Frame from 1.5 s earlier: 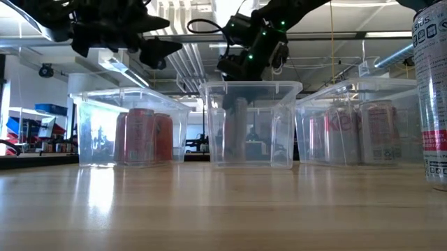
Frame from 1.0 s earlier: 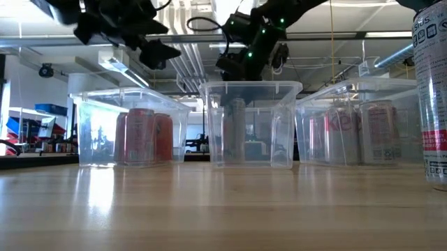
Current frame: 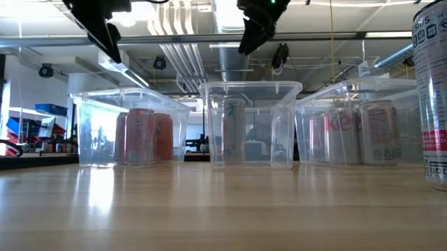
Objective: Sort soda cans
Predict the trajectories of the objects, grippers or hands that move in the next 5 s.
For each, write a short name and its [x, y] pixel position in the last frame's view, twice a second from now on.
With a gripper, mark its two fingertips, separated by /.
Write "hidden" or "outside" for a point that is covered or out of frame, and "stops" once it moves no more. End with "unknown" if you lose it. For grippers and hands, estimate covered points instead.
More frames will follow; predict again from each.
left gripper: [119, 63]/[121, 42] [104, 82]/[112, 71] [89, 101]/[102, 100] [92, 111]/[101, 112] [109, 107]/[115, 108] [112, 107]/[119, 109] [123, 91]/[128, 91] [134, 74]/[137, 72] [163, 41]/[175, 38] [185, 24]/[200, 23] [186, 35]/[196, 40]
right gripper: [240, 53]/[247, 55] [243, 35]/[249, 46] [246, 16]/[252, 37] [247, 10]/[254, 33] [249, 10]/[254, 33] [250, 11]/[255, 33] [263, 13]/[267, 26] [276, 15]/[279, 18] [301, 56]/[311, 55] [324, 94]/[342, 93] [336, 107]/[359, 105]

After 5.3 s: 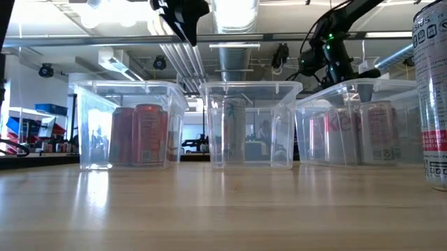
left gripper: [186, 40]/[194, 47] [187, 45]/[198, 49] [198, 38]/[212, 41] [200, 40]/[214, 43] [200, 41]/[212, 46] [200, 41]/[212, 46] [197, 42]/[209, 48] [196, 43]/[207, 49] [206, 33]/[217, 34] [221, 18]/[230, 13] outside
right gripper: [338, 109]/[364, 105] [338, 109]/[364, 105] [331, 77]/[353, 79] [346, 74]/[365, 78] [342, 91]/[364, 93] [314, 89]/[336, 91] [328, 99]/[348, 99] [336, 105]/[354, 104] [319, 85]/[336, 88] [308, 48]/[323, 55] [343, 28]/[353, 33]

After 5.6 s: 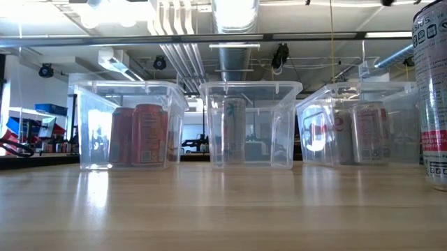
tall white Celsius Peach Vibe can: [439, 96] [439, 96] [439, 96] [431, 91] [395, 62] [359, 33] [324, 56] [289, 79] [260, 100] [259, 114] [259, 128]
left gripper: outside [180, 14]/[183, 13] [189, 13]/[192, 10] [191, 10]/[195, 7] outside outside outside outside outside outside outside
right gripper: [384, 4]/[389, 6] outside [417, 12]/[446, 11] [415, 33]/[446, 28] outside outside outside outside [257, 81]/[260, 85] [256, 96]/[258, 100] [255, 111]/[257, 115]

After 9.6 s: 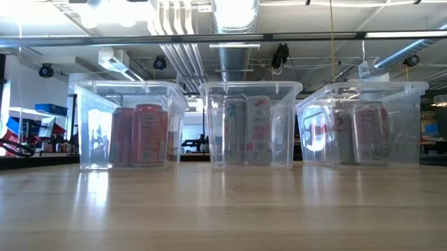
tall white Celsius can with red band: hidden [323, 11] [272, 29] [236, 66] [239, 80] [266, 105] [272, 114] [280, 126] stops
right gripper: outside outside [263, 17]/[254, 15] [247, 45]/[243, 42] [247, 61]/[244, 59] [267, 81]/[270, 80] [271, 88]/[276, 88] [275, 95]/[281, 97] [264, 77]/[267, 81] [254, 81]/[258, 86] [244, 91]/[248, 98]

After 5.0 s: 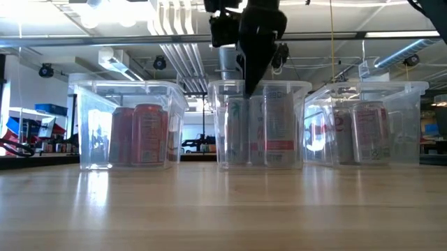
right gripper: [244, 91]/[248, 98] [238, 95]/[239, 99] [235, 95]/[235, 99] [234, 79]/[236, 83] [276, 16]/[279, 18] outside outside outside outside outside outside

